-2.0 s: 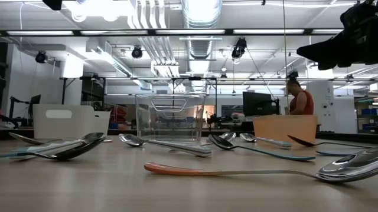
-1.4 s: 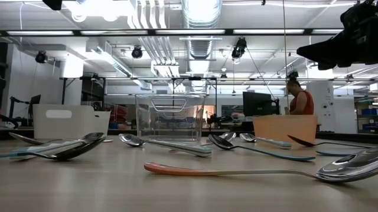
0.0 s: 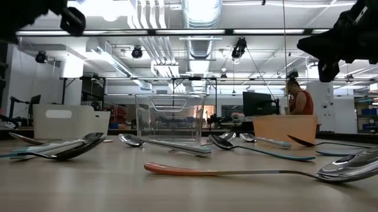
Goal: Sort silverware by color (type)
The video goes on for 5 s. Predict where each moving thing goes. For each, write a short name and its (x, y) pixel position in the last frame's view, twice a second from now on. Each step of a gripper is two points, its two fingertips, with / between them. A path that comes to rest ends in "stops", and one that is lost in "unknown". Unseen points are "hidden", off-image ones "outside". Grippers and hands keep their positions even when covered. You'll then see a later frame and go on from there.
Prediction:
robot's right gripper: (296, 55)/(295, 56) (294, 36)/(293, 38) (281, 39)/(281, 40) (273, 46)/(273, 47) (255, 56)/(256, 58) (259, 85)/(261, 85) (264, 121)/(266, 121) (265, 132)/(267, 132) (260, 132)/(268, 131) (255, 137)/(266, 137) (261, 145)/(266, 145)

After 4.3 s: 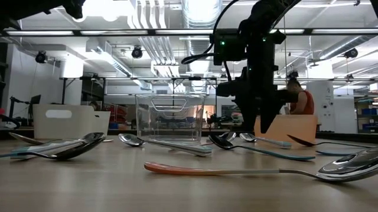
spoon with light blue and white handle: (266, 141) (266, 141) (269, 141) (265, 136) (252, 116) (239, 88) (214, 59) (185, 60) (168, 75) (164, 93) (165, 107)
robot's right gripper: (252, 134)/(264, 134) (258, 144)/(267, 144) (263, 145)/(263, 145) (258, 141)/(259, 141) (243, 118)/(244, 118) (233, 87)/(234, 87) (207, 56)/(208, 56) (176, 62)/(176, 63) (163, 79)/(164, 79) (163, 98)/(163, 98) (165, 108)/(166, 108)

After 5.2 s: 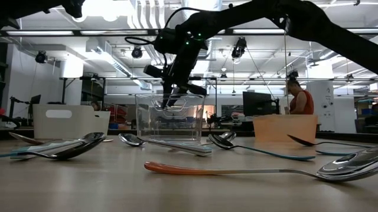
spoon with light blue and white handle: (166, 108) (171, 119) (173, 122) (174, 123) (176, 127) (176, 135) stops
robot's left gripper: outside outside outside outside outside outside outside outside outside (123, 15)/(122, 13) (100, 69)/(100, 67)
robot's right gripper: (165, 109)/(166, 109) (171, 121)/(172, 121) (172, 122)/(173, 122) (174, 126)/(175, 126) (173, 129)/(174, 129) (172, 129)/(175, 130) (169, 114)/(173, 115) (175, 57)/(178, 58) (201, 32)/(202, 34) (218, 45)/(219, 47) (230, 44)/(230, 46)

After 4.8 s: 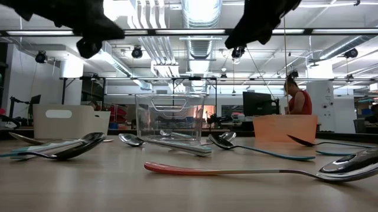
robot's left gripper: (122, 42)/(122, 40) (74, 90)/(74, 89) (59, 107)/(59, 106) (48, 122)/(47, 121) (66, 124)/(64, 124) (73, 126)/(69, 128) (70, 136)/(66, 138) (70, 140)/(67, 142) stops
robot's right gripper: (227, 45)/(227, 47) (232, 50)/(232, 51) (234, 52)/(233, 53) stops

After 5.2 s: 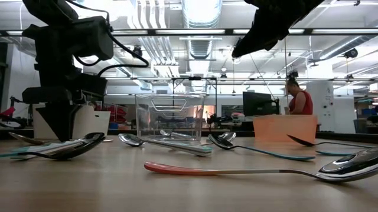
spoon with pink handle: (60, 140) (60, 140) (53, 117) (56, 90) (69, 80) (76, 86) (79, 92) (80, 100) (79, 106) hidden hidden
robot's left gripper: (67, 142)/(66, 143) (66, 143)/(66, 143) (57, 121)/(57, 121) (52, 87)/(52, 87) (75, 82)/(75, 82) (74, 86)/(74, 86) (81, 92)/(81, 92) (79, 102)/(79, 102) (79, 105)/(79, 105) (79, 108)/(78, 107) (80, 109)/(79, 109)

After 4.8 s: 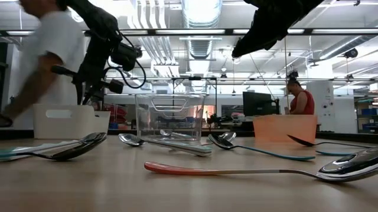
robot's left gripper: (79, 108)/(79, 108) (81, 109)/(80, 109) (83, 110)/(80, 109) (85, 111)/(79, 109) (90, 104)/(88, 104) (116, 78)/(118, 77) (153, 30)/(154, 28) (167, 20)/(168, 17) (167, 20)/(168, 17) (161, 11)/(162, 8) (156, 17)/(156, 15)
robot's right gripper: (234, 54)/(234, 55) (234, 55)/(234, 56) (234, 55)/(234, 56) (234, 55)/(234, 56) (234, 55)/(234, 56) (234, 54)/(234, 56) (232, 58)/(233, 60) (267, 99)/(268, 101) (324, 119)/(325, 119) (325, 119)/(322, 118) (348, 139)/(337, 135)

